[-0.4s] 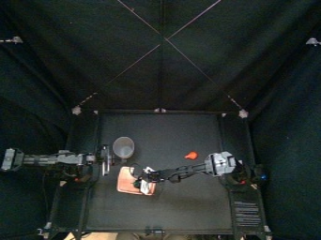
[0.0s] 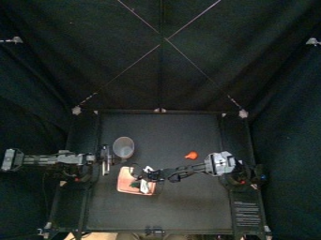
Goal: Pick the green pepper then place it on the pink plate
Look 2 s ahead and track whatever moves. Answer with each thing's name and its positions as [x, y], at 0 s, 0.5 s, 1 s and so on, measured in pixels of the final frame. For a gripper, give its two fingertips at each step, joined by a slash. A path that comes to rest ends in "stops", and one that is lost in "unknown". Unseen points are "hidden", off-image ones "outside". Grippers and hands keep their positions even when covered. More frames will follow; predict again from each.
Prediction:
right gripper: [134, 187]/[137, 178] [138, 181]/[140, 174] [157, 177]/[157, 169] [160, 174]/[159, 167] [162, 172]/[160, 165]

